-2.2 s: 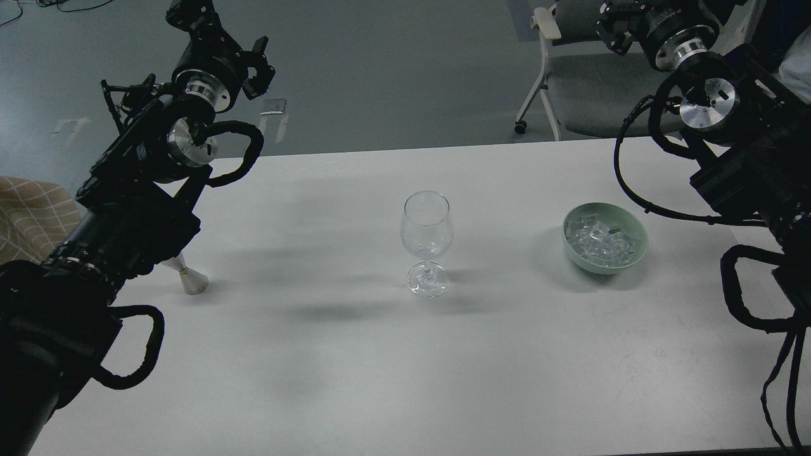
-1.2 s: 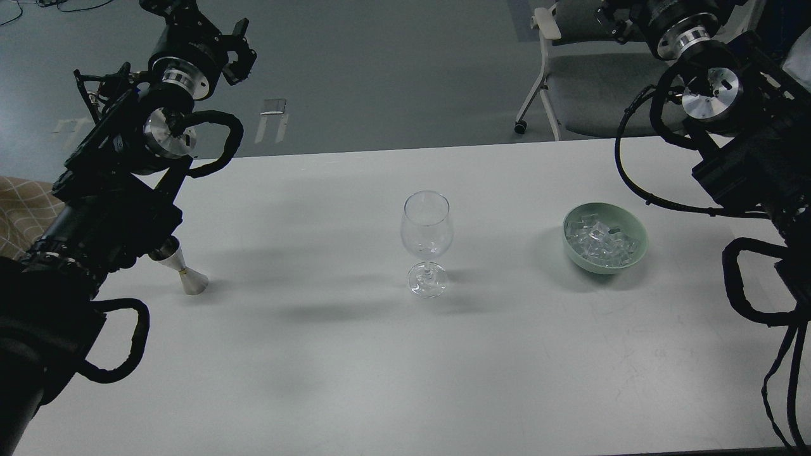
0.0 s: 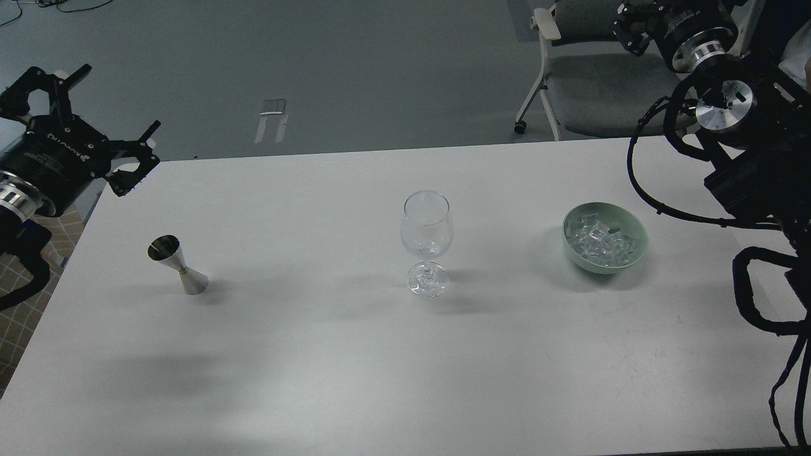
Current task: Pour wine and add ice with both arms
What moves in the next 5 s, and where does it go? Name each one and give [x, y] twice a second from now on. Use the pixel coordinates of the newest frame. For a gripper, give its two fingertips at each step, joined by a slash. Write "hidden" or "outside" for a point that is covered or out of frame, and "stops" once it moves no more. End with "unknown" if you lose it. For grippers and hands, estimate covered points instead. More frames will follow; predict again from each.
robot's left gripper: [77, 74]/[145, 125] [53, 200]/[125, 236] [81, 274]/[151, 294] [119, 276]/[172, 286] [134, 291]/[183, 294] [150, 284]/[195, 285] [150, 273]/[192, 274] [153, 269]/[188, 269] [154, 264]/[190, 264] [156, 259]/[192, 258] [158, 251]/[186, 251]
robot's right gripper: outside outside outside/[628, 1] outside/[624, 5] outside/[621, 7] outside/[618, 19] stops

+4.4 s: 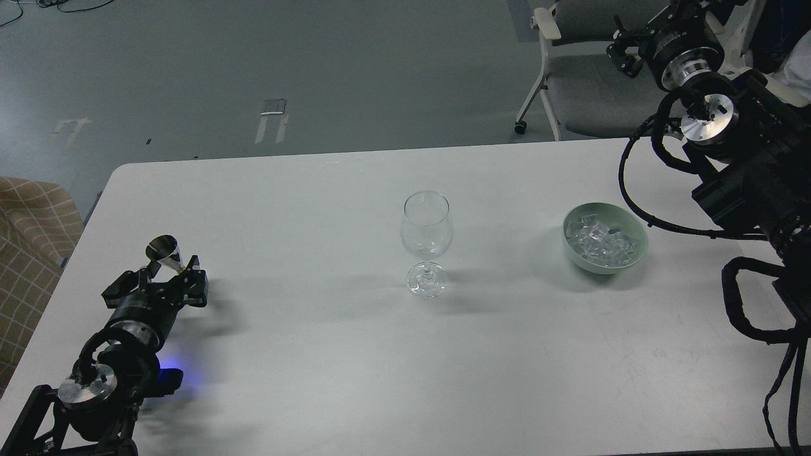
metal jigger: [176, 265] [176, 265] [175, 265] [175, 264] [177, 263] [173, 256] [168, 239] [159, 214] [156, 206] [161, 201] [184, 199]
robot's left gripper: [156, 259]/[192, 259] [159, 253]/[187, 252] [160, 254]/[186, 254] [161, 252]/[183, 252] [166, 252]/[187, 252] [162, 248]/[182, 248] [162, 231]/[179, 231] [157, 206]/[170, 206] [158, 200]/[164, 201] [169, 193]/[170, 193] [182, 190]/[182, 190]

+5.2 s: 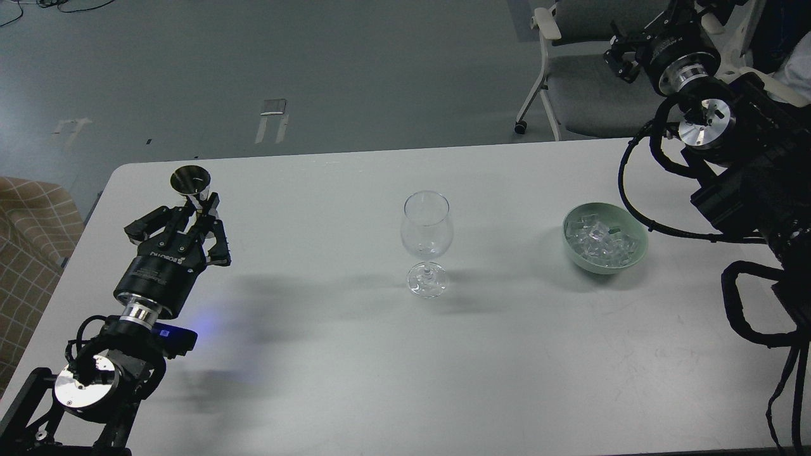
metal jigger: [196, 199] [268, 184] [322, 184] [339, 180] [357, 176] [369, 174] [371, 175] [373, 178] [374, 181] [375, 178] [380, 177]
robot's left gripper: [211, 194]/[211, 194] [278, 169]/[278, 169] [330, 182]/[330, 182] [345, 172]/[345, 172] [363, 167]/[363, 167] [378, 174]/[378, 174] [380, 172]/[380, 172] [378, 176]/[378, 176] [381, 175]/[381, 175] [381, 167]/[381, 167] [381, 166]/[381, 166]
robot's right gripper: outside/[618, 22] outside/[617, 26] outside/[617, 41] outside/[618, 39] outside/[619, 38] outside/[619, 41] outside/[619, 37] stops

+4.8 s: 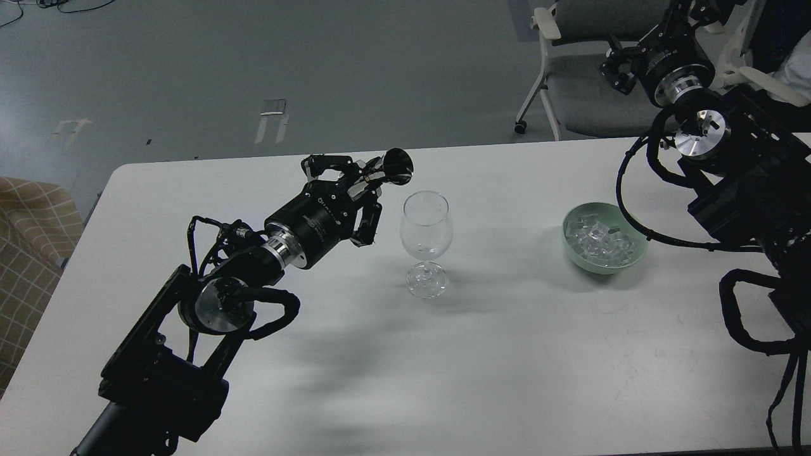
metal jigger: [376, 176] [386, 179] [392, 181] [390, 180] [387, 179] [387, 173] [390, 160] [387, 152] [372, 144] [357, 137] [279, 129]
robot's left gripper: [381, 166]/[381, 166] [382, 162]/[382, 162] [391, 167]/[391, 167] [390, 170]/[390, 170] [388, 169]/[388, 169] [385, 159]/[385, 159] [386, 147]/[386, 147] [389, 137]/[389, 137] [386, 123]/[386, 123] [366, 127]/[366, 127] [254, 110]/[254, 110]
robot's right gripper: outside/[614, 35] outside/[610, 33] outside/[611, 29] outside/[611, 29] outside/[612, 27] outside/[613, 29] outside/[614, 25] outside/[615, 24] outside/[615, 16] outside/[617, 18] outside/[621, 22]

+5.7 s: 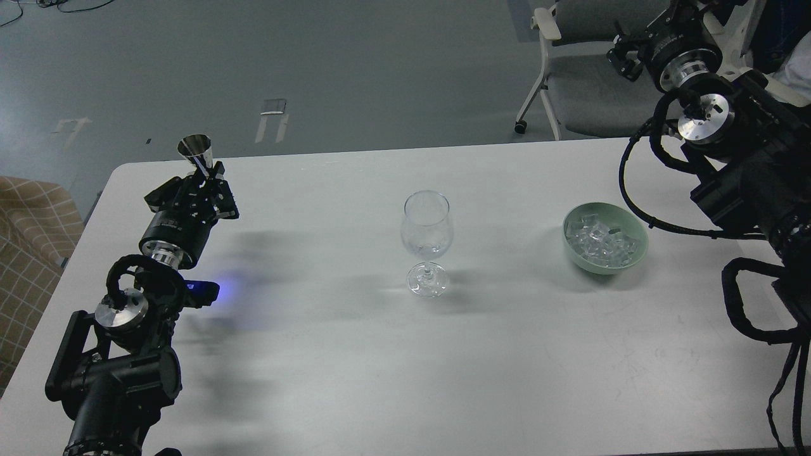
metal jigger: [204, 166] [191, 193] [190, 208] [196, 217] stops
robot's left gripper: [211, 163]/[211, 163] [192, 194]/[199, 194] [179, 198]/[199, 198] [174, 202]/[205, 202] [166, 190]/[213, 191] [121, 122]/[182, 135] [130, 42]/[193, 71] [138, 53]/[199, 87] [173, 37]/[228, 82] [184, 33]/[241, 74] [190, 31]/[246, 73]
robot's right gripper: outside/[622, 21] outside/[613, 26] outside/[611, 28] outside/[611, 32] outside/[611, 29] outside/[605, 17] outside outside/[588, 11] [581, 82]/[629, 68] [594, 177]/[637, 164] [606, 219]/[634, 202]

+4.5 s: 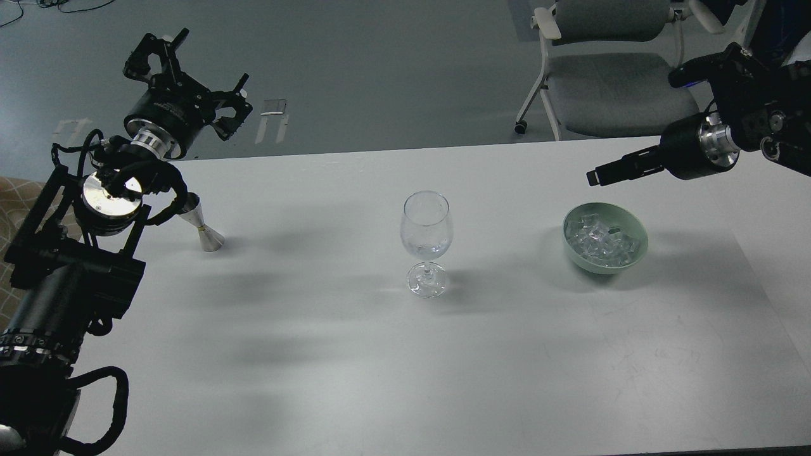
clear ice cube: [598, 233] [598, 233] [598, 233] [598, 233] [594, 233] [597, 233] [609, 216] [621, 199] [610, 177] [530, 154] [458, 153]
robot's left gripper: [184, 31]/[241, 73] [190, 30]/[246, 72] [195, 23]/[251, 66] [204, 30]/[259, 72] [203, 32]/[258, 74] [202, 31]/[257, 73] [200, 30]/[255, 72] [199, 28]/[255, 70] [198, 27]/[254, 69] [196, 30]/[252, 71] [188, 29]/[245, 70]
robot's right gripper: [595, 184]/[638, 171] [604, 218]/[632, 202] [603, 226]/[626, 212] [593, 242]/[615, 227] [587, 242]/[608, 227] [592, 243]/[605, 234] [602, 236]/[606, 233] [620, 211]/[624, 209] [618, 184]/[622, 182] [532, 160]/[535, 158] [440, 156]/[443, 153]

